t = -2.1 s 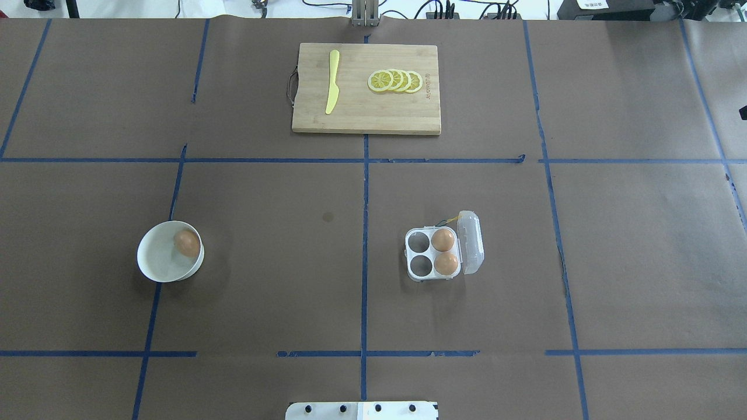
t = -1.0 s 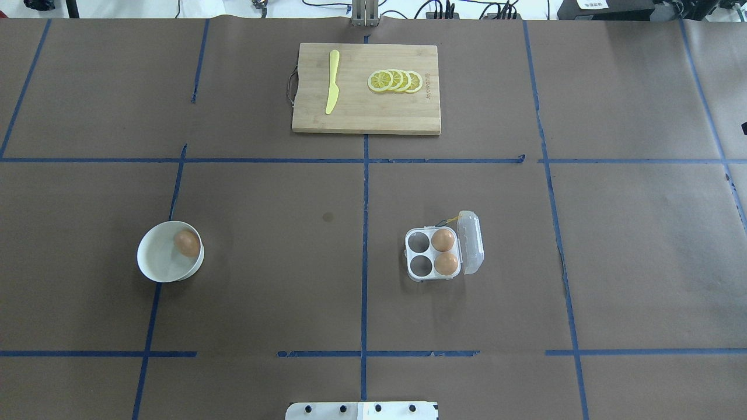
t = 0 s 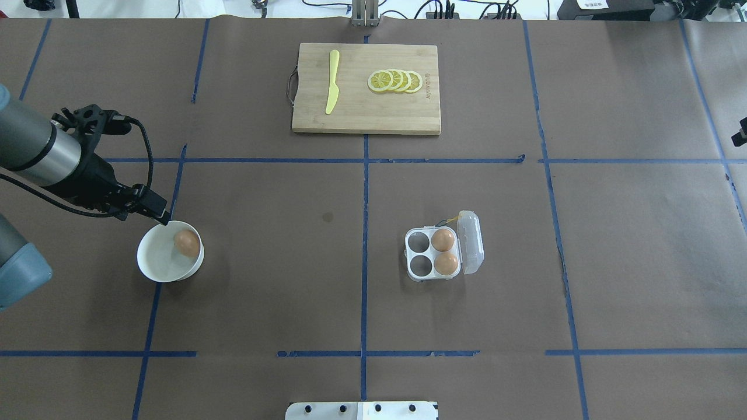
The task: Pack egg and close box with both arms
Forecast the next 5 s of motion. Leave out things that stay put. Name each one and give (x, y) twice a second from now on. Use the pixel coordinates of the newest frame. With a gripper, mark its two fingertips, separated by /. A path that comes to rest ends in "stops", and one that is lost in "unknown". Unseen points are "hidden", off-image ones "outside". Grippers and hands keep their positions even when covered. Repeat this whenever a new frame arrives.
robot's left gripper: (129, 216)/(167, 220) (143, 227)/(178, 238) (147, 238)/(180, 248) (157, 246)/(187, 255) (161, 249)/(191, 258) (164, 245)/(194, 255) (166, 241)/(195, 251) (165, 237)/(194, 248) (168, 236)/(197, 247) stops

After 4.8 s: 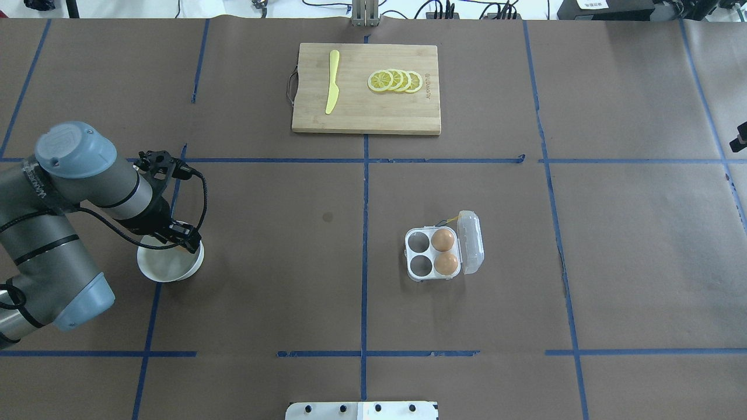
brown egg: (187, 243) (187, 241) (181, 236) (181, 229) hidden hidden (411, 266) (415, 265) (419, 264) stops
robot's left gripper: (171, 241)/(196, 249) (171, 239)/(196, 248) (166, 234)/(191, 243) (165, 226)/(191, 235) (219, 217)/(245, 226) (321, 253)/(349, 260) (390, 269)/(421, 275) (405, 267)/(436, 274) (407, 263)/(438, 270) stops

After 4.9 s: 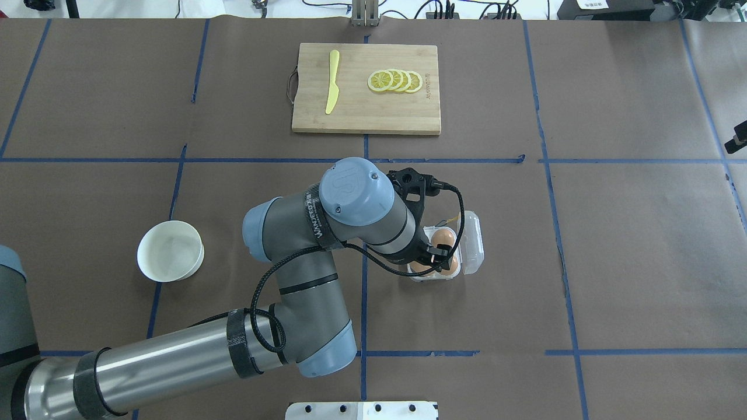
robot's left gripper: (408, 260)/(440, 267) (405, 252)/(444, 261) (367, 219)/(405, 228) (286, 169)/(319, 181) (246, 149)/(277, 164) (235, 152)/(263, 168) (226, 144)/(256, 160) (173, 130)/(201, 148) (30, 81)/(63, 108) outside outside
robot's right gripper: (732, 151)/outside (730, 151)/outside (690, 160)/(728, 158) (601, 180)/(638, 184) (523, 225)/(562, 233) (462, 233)/(502, 243) (446, 219)/(491, 234) (538, 208)/(585, 216) (691, 163)/(737, 160) outside outside

